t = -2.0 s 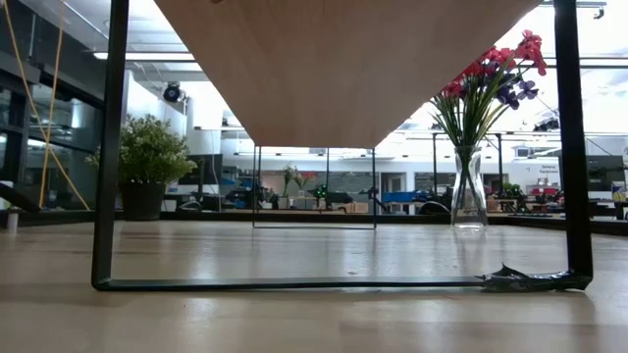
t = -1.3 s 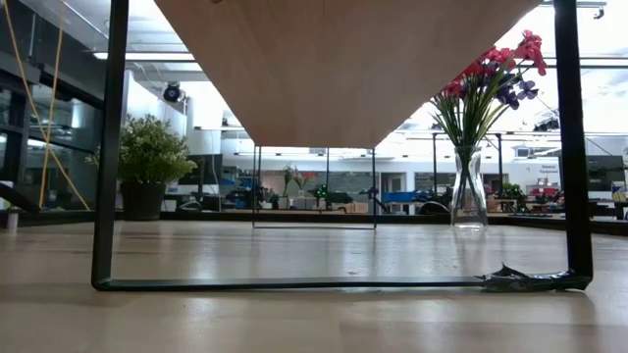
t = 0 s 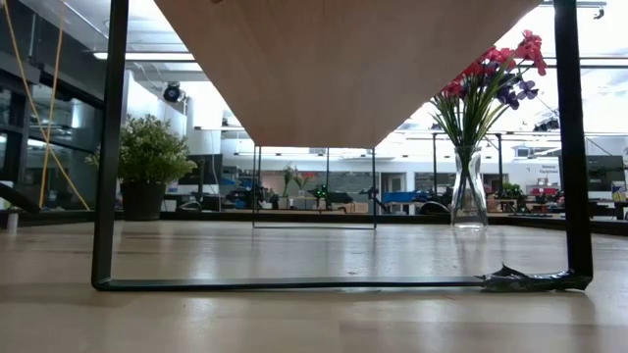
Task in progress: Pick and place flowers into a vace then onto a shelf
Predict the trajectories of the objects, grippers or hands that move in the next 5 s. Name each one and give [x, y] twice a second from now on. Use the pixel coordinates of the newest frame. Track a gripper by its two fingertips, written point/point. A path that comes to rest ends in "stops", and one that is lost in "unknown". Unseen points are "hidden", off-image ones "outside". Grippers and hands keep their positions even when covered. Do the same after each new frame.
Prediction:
robot's left gripper: [312, 84]/[338, 75] [298, 77]/[323, 67] [289, 81]/[309, 69] [244, 73]/[256, 53] [220, 76]/[232, 55] [219, 76]/[233, 55] [219, 77]/[233, 55] [215, 80]/[229, 59] [211, 82]/[225, 63] stops
robot's right gripper: outside outside outside outside [611, 14]/[607, 41] [560, 87]/[565, 103] [552, 110]/[559, 129] [513, 149]/[527, 165] [504, 148]/[517, 160] [487, 143]/[499, 154] [476, 141]/[487, 149]

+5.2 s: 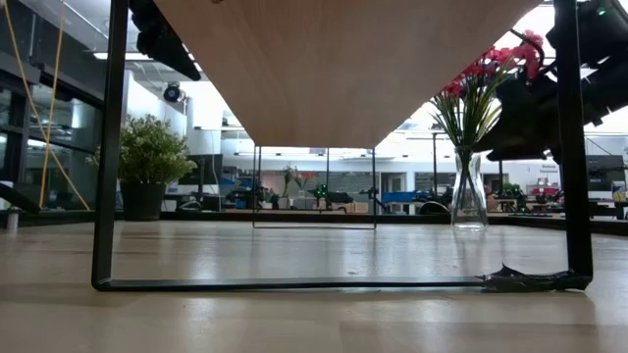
glass vase with red and purple flowers: [479, 130] [479, 130] [479, 130] [479, 130] [479, 130] [476, 132] [474, 134] [474, 135] [470, 138] [467, 140] [464, 142]
robot's right gripper: [476, 150]/[487, 157] [476, 155]/[488, 162] [469, 146]/[487, 157] [465, 141]/[489, 155] [460, 136]/[483, 158] [460, 133]/[478, 158] [468, 160]/[497, 170] [467, 161]/[500, 169] [459, 173]/[496, 178] [447, 176]/[484, 181] [447, 176]/[484, 178]

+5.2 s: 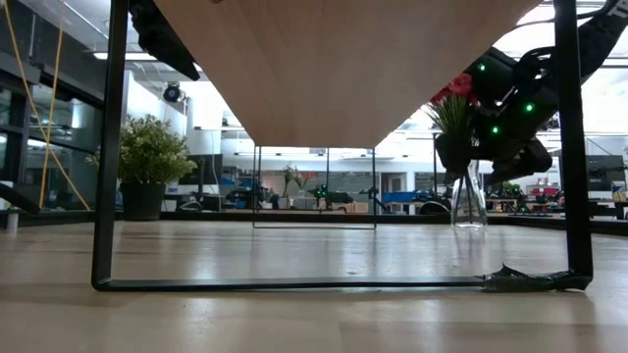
glass vase with red and purple flowers: [463, 142] [460, 142] [458, 142] [460, 142] [461, 142] [463, 141] [461, 140] [452, 125] [443, 105] hidden hidden
robot's left gripper: [209, 83]/[220, 71] [209, 83]/[219, 71] [209, 83]/[220, 71] [209, 83]/[220, 71] [208, 84]/[218, 72] [206, 85]/[216, 74] [206, 85]/[216, 74] [206, 85]/[216, 74] [203, 87]/[212, 76] [202, 88]/[211, 74] [197, 91]/[206, 76]
robot's right gripper: [449, 182]/[486, 182] [444, 178]/[481, 178] [445, 177]/[481, 174] [442, 174]/[478, 172] [446, 171]/[480, 171] [452, 178]/[478, 179] [452, 175]/[467, 175] [442, 166]/[456, 167] [439, 113]/[452, 116] [459, 44]/[467, 55] outside/[459, 0]

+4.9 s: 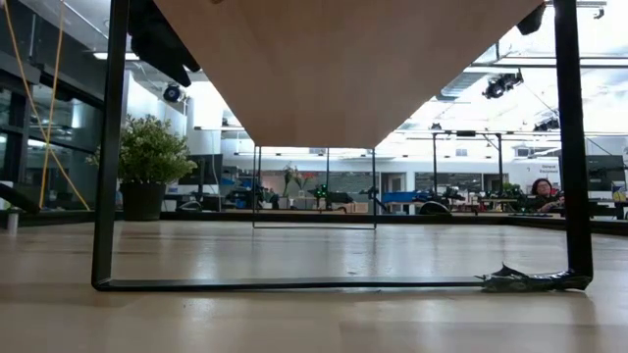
robot's left gripper: [201, 89]/[210, 74] [159, 107]/[169, 91] [116, 114]/[127, 101] [104, 108]/[113, 92] [109, 95]/[119, 75] [105, 87]/[112, 63] [104, 86]/[111, 62] [103, 87]/[106, 64] [96, 86]/[98, 62] stops
robot's right gripper: outside/[462, 10] outside outside outside outside outside outside outside outside outside/[298, 2] outside/[304, 7]

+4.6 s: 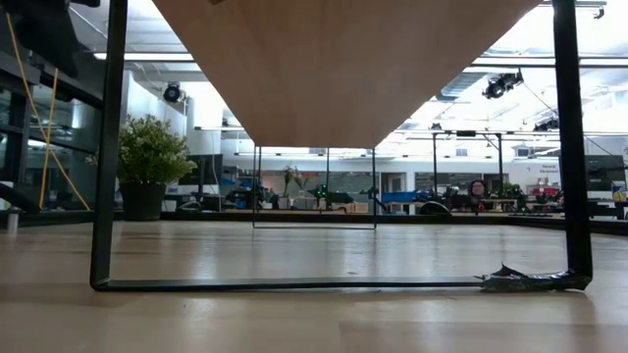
robot's left gripper: [96, 85]/[98, 61] [96, 85]/[98, 61] [96, 85]/[98, 61] [96, 85]/[98, 60] [95, 85]/[99, 60] [95, 85]/[99, 60] [95, 85]/[99, 60] [95, 85]/[99, 60] [95, 85]/[98, 61] [88, 85]/[92, 56] [122, 55]/[110, 12]
robot's right gripper: outside/[300, 7] outside/[307, 8] outside/[324, 6] outside/[332, 10] outside outside outside outside outside outside outside/[546, 16]

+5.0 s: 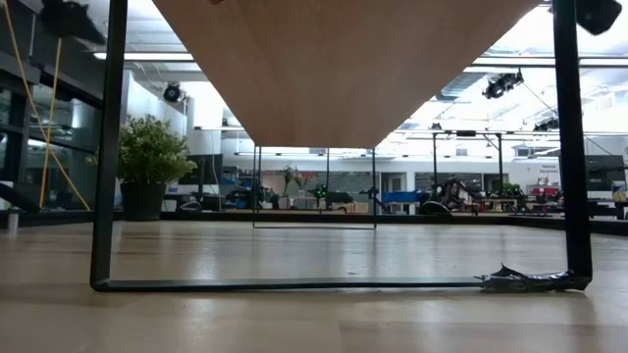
robot's left gripper: [122, 55]/[110, 12] [147, 50]/outside [145, 24]/outside [147, 36]/outside [148, 44]/outside [147, 47]/outside [150, 39]/outside [163, 75]/[105, 35] [167, 79]/[114, 42] [171, 85]/[124, 50] [172, 86]/[127, 54]
robot's right gripper: outside/[546, 16] outside/[543, 18] outside/[537, 21] outside/[537, 28] [520, 26]/[506, 56] [508, 27]/[494, 55] [509, 20]/[493, 48] [510, 18]/[493, 46] [502, 41]/[489, 65] [511, 61]/[494, 85] [512, 62]/[495, 87]

